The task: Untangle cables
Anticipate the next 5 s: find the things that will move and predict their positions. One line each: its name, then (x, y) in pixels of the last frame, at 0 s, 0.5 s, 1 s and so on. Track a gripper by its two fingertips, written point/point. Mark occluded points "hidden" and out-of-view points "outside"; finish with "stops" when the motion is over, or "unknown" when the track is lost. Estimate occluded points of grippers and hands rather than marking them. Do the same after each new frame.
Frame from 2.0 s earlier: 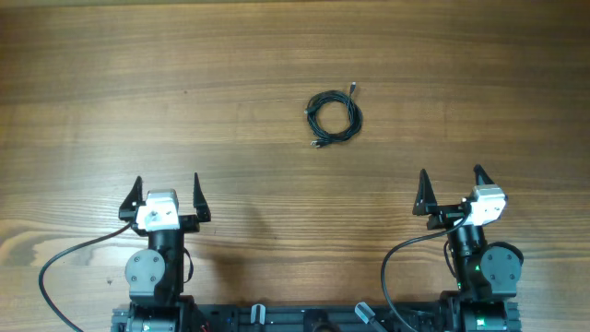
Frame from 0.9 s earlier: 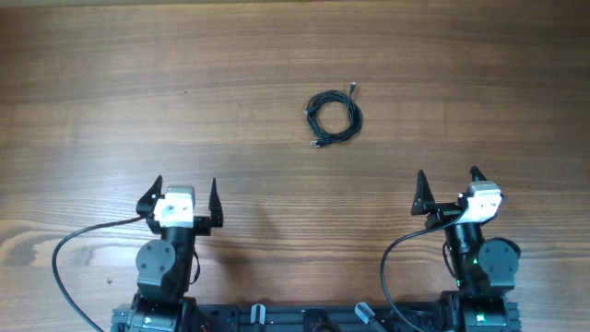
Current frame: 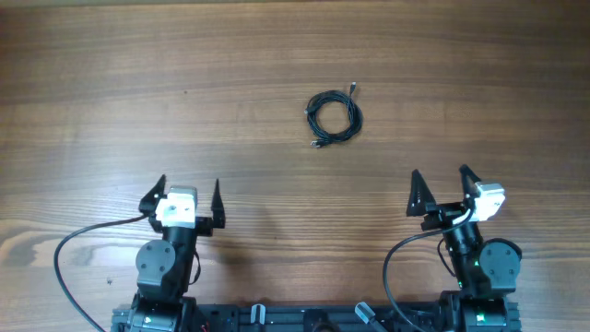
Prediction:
black USB cable bundle: (334, 117) (334, 117) (334, 117) (334, 117) (334, 117) (334, 117) (334, 117) (334, 117) (333, 118) (330, 122) (316, 93)
thin black cable: (334, 117) (334, 117) (334, 117) (334, 117) (334, 117) (334, 117) (334, 117) (334, 117) (333, 118) (330, 122) (313, 90)
robot's left gripper: (166, 176)/(216, 180) (199, 162)/(245, 177) (241, 146)/(273, 175) (192, 155)/(237, 151) (217, 159)/(256, 154) (225, 77)/(269, 72) (223, 125)/(261, 119) (219, 127)/(262, 121) (218, 128)/(263, 122) (218, 128)/(263, 122) (237, 101)/(258, 101)
robot's right gripper: (415, 172)/(459, 166) (395, 158)/(433, 138) (386, 143)/(418, 140) (433, 150)/(484, 163) (363, 119)/(405, 114) (337, 71)/(380, 62) (331, 92)/(369, 100) (334, 99)/(366, 116) (346, 123)/(363, 135) (353, 126)/(354, 127) (338, 87)/(339, 86)

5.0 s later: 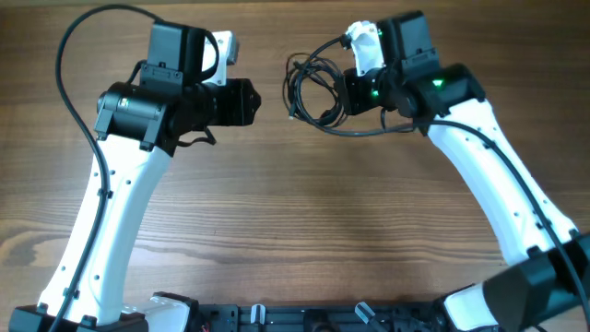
black USB cable bundle: (315, 90) (302, 98) (295, 106) (290, 116) (298, 141) (303, 160) (304, 160) (308, 161) stops
thin black cable: (312, 88) (301, 95) (310, 102) (317, 111) (303, 136) (293, 155) (295, 155) (300, 154) (303, 154) (302, 155) (305, 150)
robot's left gripper: (236, 100)/(260, 100) (278, 86)/(285, 89) (266, 109)/(267, 110) (281, 93)/(289, 96) (247, 93)/(263, 94) (162, 117)/(195, 101) (167, 121)/(201, 105) stops
robot's right gripper: (337, 86)/(338, 86) (324, 95)/(325, 94) (420, 90)/(421, 90) (355, 79)/(398, 71) (354, 111)/(404, 96) (319, 131)/(353, 132) (319, 142)/(333, 142) (335, 169)/(353, 171) (333, 141)/(348, 142) (327, 137)/(339, 137) (323, 143)/(323, 143)

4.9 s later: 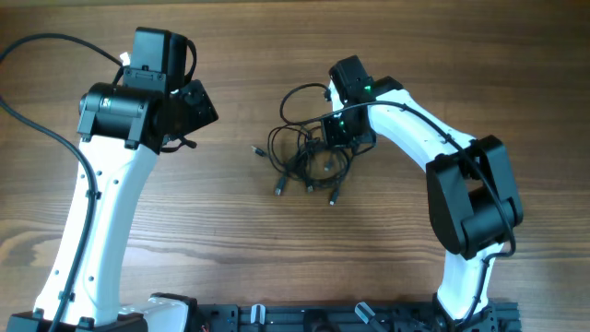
black USB cable bundle: (309, 161) (318, 148) (308, 96) (284, 117) (286, 121) (287, 122) (287, 112) (287, 102) (289, 179) (280, 182) (280, 182)
thin black cable: (301, 156) (313, 134) (323, 93) (300, 133) (300, 136) (298, 137) (292, 129) (285, 121) (281, 189) (276, 191) (276, 191)
robot's left gripper: (169, 123)/(202, 107) (188, 119)/(216, 109) (213, 103)/(223, 100) (214, 98)/(246, 91) (211, 106)/(241, 99) (198, 95)/(224, 86) (197, 100)/(224, 90) (196, 105)/(226, 93) (231, 85)/(259, 75) (191, 108)/(214, 96) (131, 130)/(153, 111)
robot's right gripper: (330, 143)/(331, 143) (310, 76)/(311, 76) (370, 59)/(371, 59) (342, 98)/(392, 91) (277, 98)/(298, 97) (261, 124)/(287, 122) (272, 135)/(279, 135) (303, 153)/(303, 153) (322, 75)/(325, 73) (322, 137)/(367, 125) (266, 217)/(294, 191)

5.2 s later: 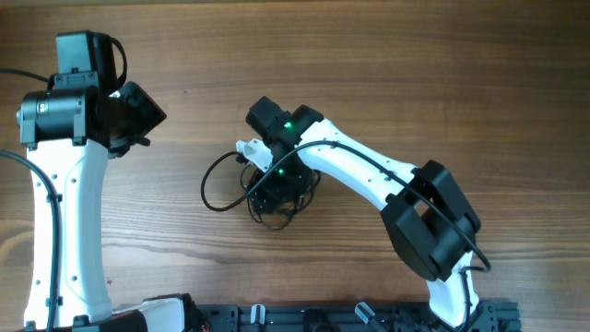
black USB cable bundle: (280, 182) (271, 157) (294, 133) (312, 110) (336, 105) (333, 110) (321, 113) (291, 133) (260, 154) (238, 168) (235, 170)
thin black cable: (276, 191) (264, 162) (292, 146) (309, 134) (332, 125) (334, 122) (329, 120) (311, 141) (292, 163) (275, 179) (264, 181)
robot's left gripper: (132, 132)/(153, 113) (177, 114)/(203, 97) (237, 101)/(247, 99) (292, 92)/(308, 94) (291, 120)/(312, 121) (350, 121)/(364, 126) (303, 118)/(303, 118) (111, 119)/(111, 119) (52, 133)/(52, 133) (209, 100)/(212, 100) (145, 109)/(161, 102)
robot's right gripper: (258, 210)/(279, 188) (263, 147)/(263, 147) (272, 80)/(273, 79) (292, 36)/(292, 35) (339, 3)/(339, 2) outside outside outside outside (372, 41)/(407, 28) (283, 116)/(317, 93)

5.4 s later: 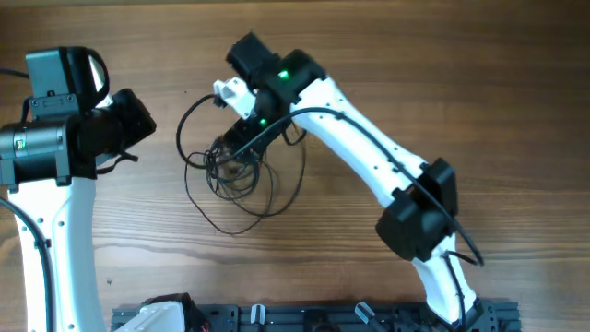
black USB cable bundle: (233, 172) (233, 172) (233, 171) (240, 161) (260, 138) (280, 126) (304, 106) (307, 112) (308, 116) (305, 112) (297, 124)
thin black cable: (254, 183) (254, 183) (253, 182) (255, 173) (260, 153) (274, 138) (304, 131) (313, 143) (315, 147) (315, 149) (313, 159)
robot's left gripper: (132, 125)/(146, 116) (121, 127)/(137, 117) (120, 128)/(137, 117) (120, 128)/(137, 117) (135, 131)/(152, 119) (193, 110)/(232, 99) (231, 99)/(260, 92) (262, 71)/(285, 74) (274, 76)/(274, 104) (302, 94)/(302, 98) (186, 67)/(186, 67)
robot's right gripper: (234, 157)/(261, 128) (212, 178)/(229, 155) (213, 181)/(219, 173) (215, 184)/(221, 176) (245, 162)/(246, 161) (253, 137)/(253, 136) (298, 76)/(299, 75) (302, 121)/(302, 120) (310, 117)/(311, 116) (304, 124)/(305, 123) (319, 111)/(319, 110)

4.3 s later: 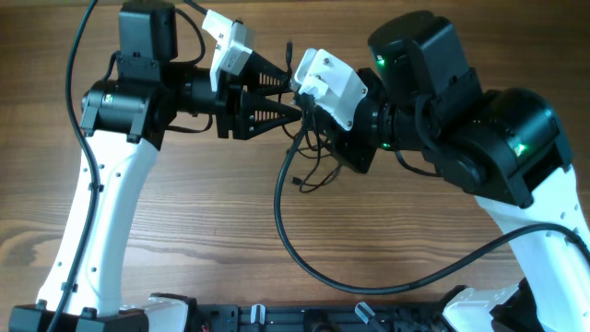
black USB cable bundle: (309, 116) (300, 106) (292, 150) (290, 181) (291, 189) (294, 191) (296, 187) (298, 188) (293, 190) (282, 193) (271, 196)
thin black cable: (315, 149) (313, 148) (312, 177) (307, 197) (308, 199) (310, 200) (311, 201) (311, 201) (309, 199) (305, 199) (338, 178)
robot's left gripper: (301, 86)/(300, 113) (257, 71)/(257, 71) (168, 90)/(169, 90) (285, 110)/(288, 128) (274, 134)/(282, 148) (259, 161)/(269, 170) (235, 154)/(249, 177) (283, 140)/(289, 175) (269, 155)/(278, 185) (267, 169)/(267, 170) (226, 163)/(226, 163)
robot's right gripper: (306, 122)/(306, 121) (304, 120)/(305, 119) (310, 125)/(310, 123) (305, 181)/(305, 180) (312, 174)/(311, 172) (312, 173)/(312, 172) (312, 172)/(312, 170) (310, 175)/(310, 174) (308, 173)/(308, 172) (307, 170)/(307, 169) (297, 135)/(297, 134)

